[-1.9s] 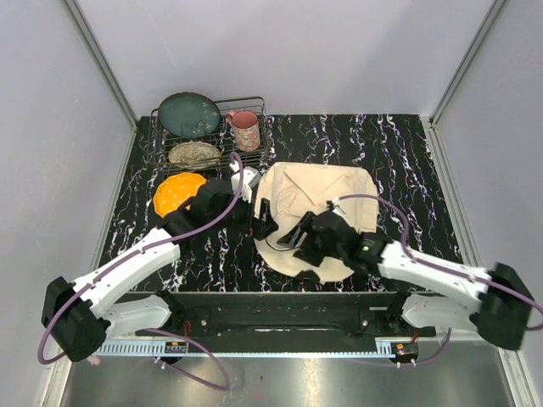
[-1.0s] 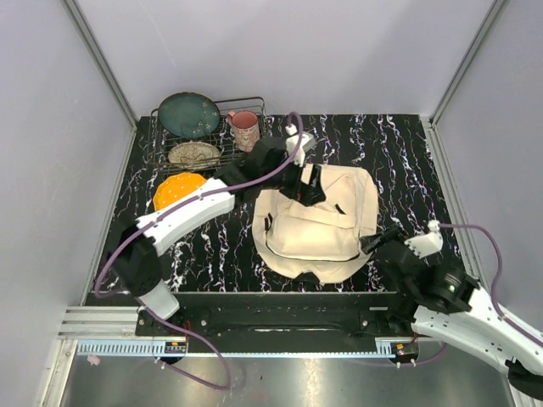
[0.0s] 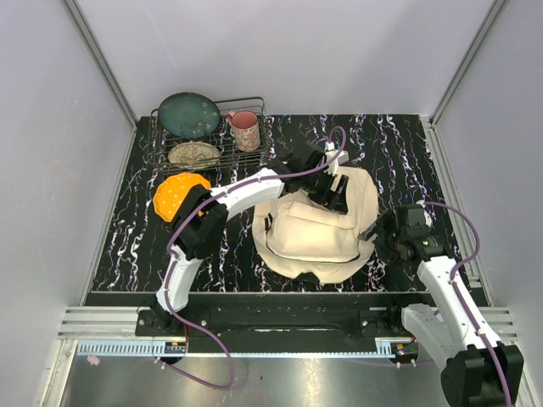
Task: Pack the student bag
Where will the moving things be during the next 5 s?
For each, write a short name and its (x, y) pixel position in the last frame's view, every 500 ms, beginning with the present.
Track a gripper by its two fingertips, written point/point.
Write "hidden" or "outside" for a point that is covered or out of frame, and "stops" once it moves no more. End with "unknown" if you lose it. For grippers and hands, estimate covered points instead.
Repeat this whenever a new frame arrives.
robot's left gripper: (332, 203)/(347, 211) (337, 207)/(346, 212) (341, 210)/(346, 213) (341, 212)/(344, 214) (339, 216)/(339, 216) (334, 216)/(334, 216) (334, 214)/(334, 214) (333, 214)/(333, 214) (333, 212)/(333, 212) (331, 212)/(332, 212) (295, 210)/(295, 210)
robot's right gripper: (360, 237)/(378, 255) (359, 239)/(376, 257) (359, 239)/(376, 258) (359, 239)/(376, 258) (358, 238)/(375, 257) (352, 209)/(365, 229) (351, 214)/(354, 219) (354, 210)/(359, 217) (349, 206)/(355, 214) (347, 208)/(347, 208) (350, 209)/(350, 209)

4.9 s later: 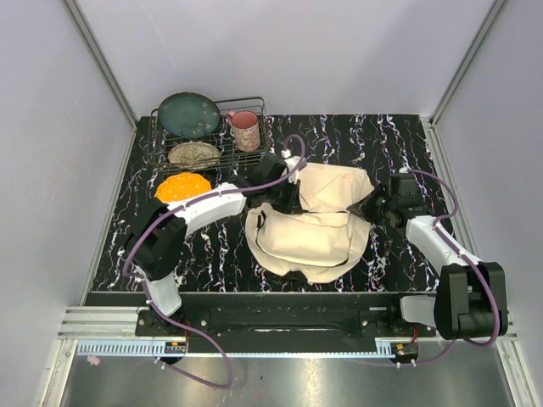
cream fabric backpack: (309, 221) (285, 217) (272, 215) (271, 216) (270, 216) (283, 221) (295, 227) (293, 226) (291, 226) (292, 209) (300, 196)
robot's left gripper: (301, 211)/(301, 211) (269, 203)/(269, 203) (256, 204)/(256, 204) (271, 206)/(271, 206) (268, 202)/(268, 202) (267, 200)/(267, 200) (253, 206)/(253, 206) (238, 198)/(260, 201) (229, 214)/(253, 218) (228, 218)/(253, 225) (228, 221)/(253, 227)
robot's right gripper: (350, 209)/(350, 209) (355, 203)/(355, 203) (342, 196)/(351, 208) (297, 215)/(308, 229) (290, 225)/(290, 225) (327, 205)/(327, 205) (351, 206)/(351, 206) (343, 203)/(358, 221) (328, 237)/(341, 253) (320, 201)/(320, 201) (318, 180)/(318, 180)

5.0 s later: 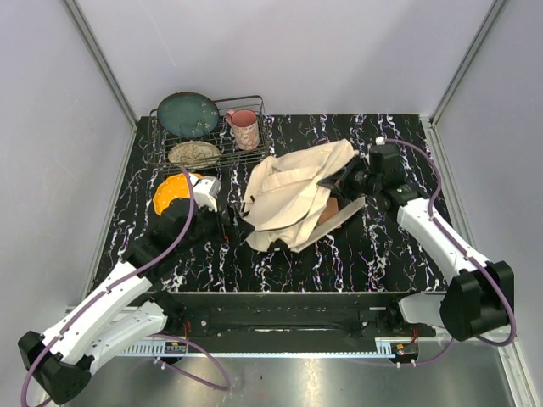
cream fabric backpack: (300, 195) (300, 201) (299, 208) (298, 210) (298, 209) (298, 209) (298, 206) (298, 202) stops
robot's left gripper: (228, 221)/(253, 226) (256, 206)/(280, 215) (261, 212)/(284, 223) (260, 217)/(282, 228) (299, 238)/(315, 263) (301, 239)/(313, 267) (301, 234)/(302, 235) (286, 211)/(286, 211) stops
robot's right gripper: (320, 184)/(320, 184) (318, 212)/(334, 223) (346, 231)/(354, 242) (347, 230)/(350, 246) (357, 238)/(360, 256) (359, 238)/(362, 259) (355, 236)/(356, 254) (340, 223)/(339, 237) (338, 212)/(336, 222) (339, 208)/(340, 219) (341, 213)/(342, 222)

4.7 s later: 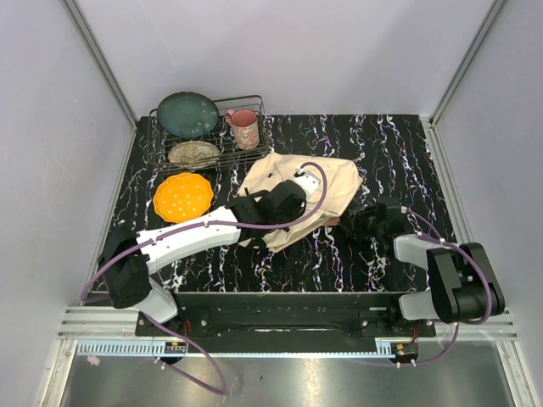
cream fabric backpack: (299, 199) (298, 199) (298, 199) (298, 199) (298, 200) (298, 204) (298, 211) stops
brown leather wallet: (327, 213) (327, 213) (327, 213) hidden hidden (342, 236) (368, 254) (342, 215) (301, 209) (309, 228) (310, 230)
robot's left gripper: (286, 211)/(287, 212) (286, 210)/(286, 210) (286, 210)/(286, 210) (286, 210)/(287, 211) (287, 210)/(287, 211) (280, 202)/(298, 215) (280, 192)/(306, 210) (266, 192)/(295, 207) (251, 185)/(281, 197) (273, 208)/(297, 220) (281, 218)/(303, 229)
robot's right gripper: (340, 211)/(340, 221) (341, 216)/(342, 224) (339, 218)/(340, 226) (337, 214)/(337, 219) (337, 215)/(337, 215) (357, 240)/(357, 240) (377, 249)/(377, 249) (356, 205)/(356, 205) (311, 200)/(311, 200) (315, 230)/(324, 242) (322, 228)/(334, 243)

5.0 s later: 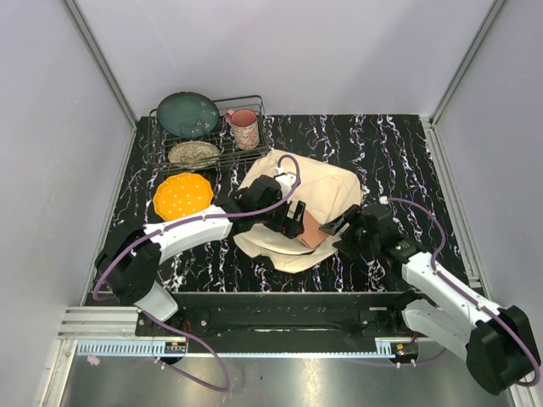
cream fabric backpack: (298, 211) (298, 211) (298, 211) (298, 211) (298, 211) (299, 213) (304, 221) stops
brown leather wallet: (311, 230) (307, 230) (309, 231) (310, 231) (323, 225) (334, 225) (347, 227) (347, 229) (346, 231) stops
robot's left gripper: (282, 218)/(303, 230) (285, 223)/(300, 231) (288, 226)/(301, 233) (282, 223)/(303, 234) (216, 212)/(245, 214) (239, 232)/(241, 233) (266, 262)/(280, 267) (243, 194)/(271, 203) (276, 183)/(296, 197) (280, 191)/(297, 196) (287, 201)/(303, 205)
robot's right gripper: (322, 228)/(334, 243) (315, 226)/(321, 234) (312, 223)/(319, 232) (316, 229)/(316, 229) (334, 225)/(334, 225) (347, 227)/(347, 227) (361, 229)/(361, 229) (370, 232)/(370, 232) (365, 240)/(365, 240) stops

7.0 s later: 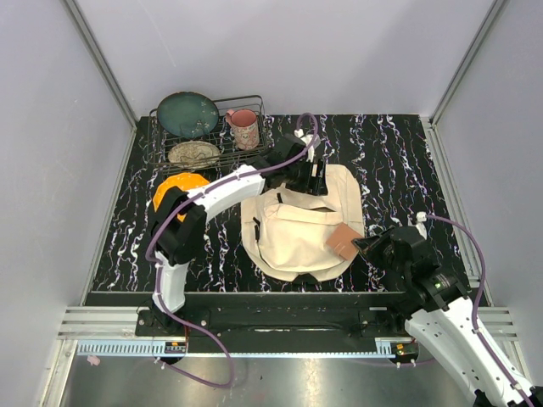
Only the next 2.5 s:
brown leather wallet: (344, 242) (346, 242) (351, 247) stops
robot's left gripper: (308, 189)/(326, 192) (307, 183)/(327, 195) (312, 194)/(326, 215) (313, 186)/(326, 207) (313, 189)/(326, 210) (313, 194)/(323, 215)
robot's right gripper: (355, 243)/(355, 243) (357, 243)/(357, 243) (361, 249)/(361, 249) stops

